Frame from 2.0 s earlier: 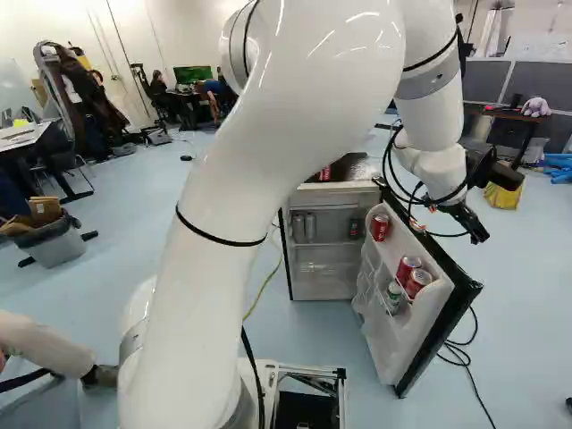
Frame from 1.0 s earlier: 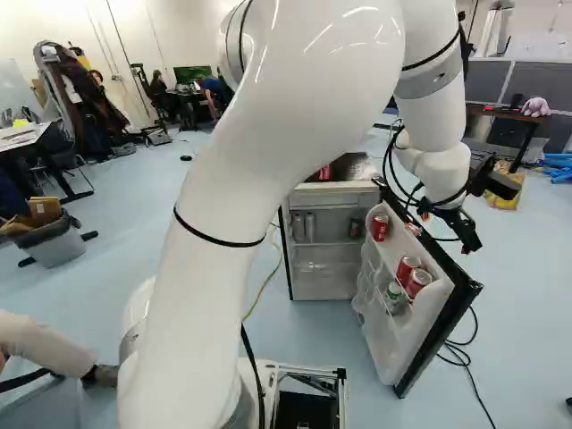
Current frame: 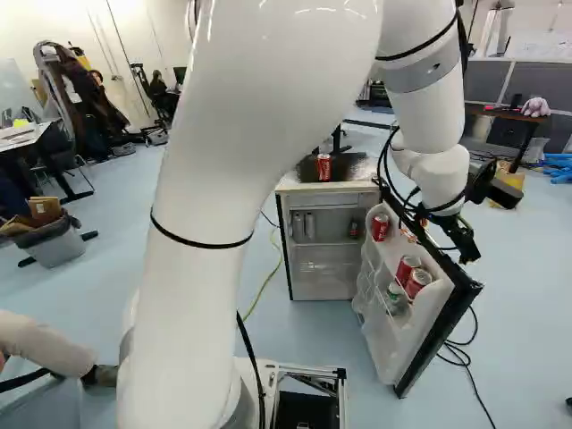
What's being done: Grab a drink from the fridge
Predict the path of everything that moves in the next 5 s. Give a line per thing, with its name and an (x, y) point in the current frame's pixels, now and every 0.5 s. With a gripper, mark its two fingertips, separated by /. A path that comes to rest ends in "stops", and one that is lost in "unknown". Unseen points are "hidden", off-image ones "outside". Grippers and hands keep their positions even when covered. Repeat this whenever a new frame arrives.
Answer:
black mini fridge door: (414, 293) (402, 293) (390, 293) (377, 289) (363, 285) (349, 280) (346, 276) (342, 272) (339, 267) (336, 262) (333, 258)
robot's right gripper: (428, 231)/(464, 263) (424, 234)/(460, 268) (417, 238)/(453, 273) (406, 239)/(442, 275) (394, 239)/(428, 274) (381, 239)/(415, 273) (366, 239)/(400, 271) (352, 239)/(385, 269) (337, 236)/(370, 264) (322, 233)/(356, 257) (311, 228)/(344, 249)

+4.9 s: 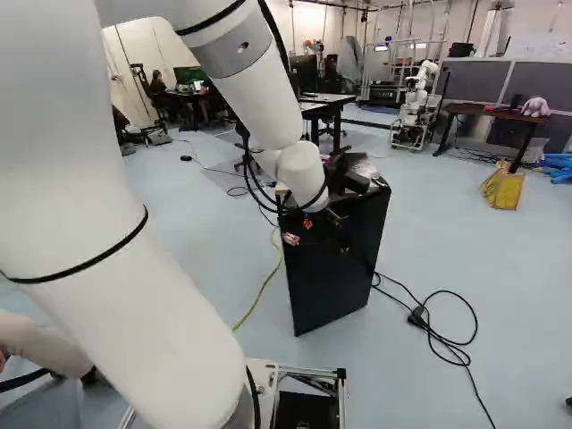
black mini fridge door: (333, 258) (332, 255) (332, 252) (332, 248) stops
robot's right gripper: (313, 229)/(346, 251) (305, 224)/(338, 242) (300, 218)/(332, 234) (296, 213)/(328, 227) (294, 209)/(325, 222) (293, 207)/(324, 219) (292, 207)/(323, 219) (288, 212)/(320, 225) (289, 205)/(322, 217) (292, 190)/(326, 201) (293, 172)/(329, 183)

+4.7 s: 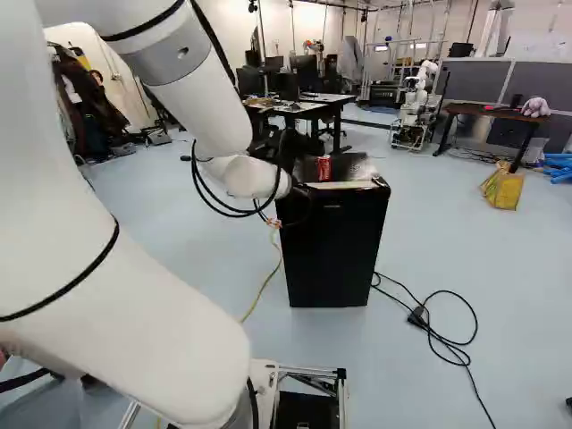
robot's right gripper: (292, 183)/(327, 194) (295, 166)/(332, 175) (302, 163)/(337, 172) (305, 167)/(339, 174) (303, 162)/(337, 168) (305, 161)/(338, 166) (309, 166)/(341, 171) (311, 164)/(342, 168) (319, 164)/(336, 167) (322, 162)/(333, 164) (322, 154)/(334, 155)

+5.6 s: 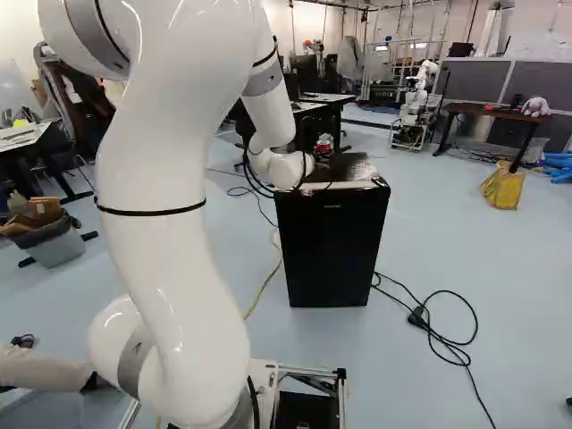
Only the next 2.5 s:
red soda can: (323, 154) (316, 156) (304, 163) (288, 175) (274, 189) (266, 200)
robot's right gripper: (321, 151)/(333, 152) (314, 153)/(326, 155) (301, 160)/(313, 161) (284, 173)/(296, 174) (270, 188)/(284, 188) (263, 198)/(277, 198)

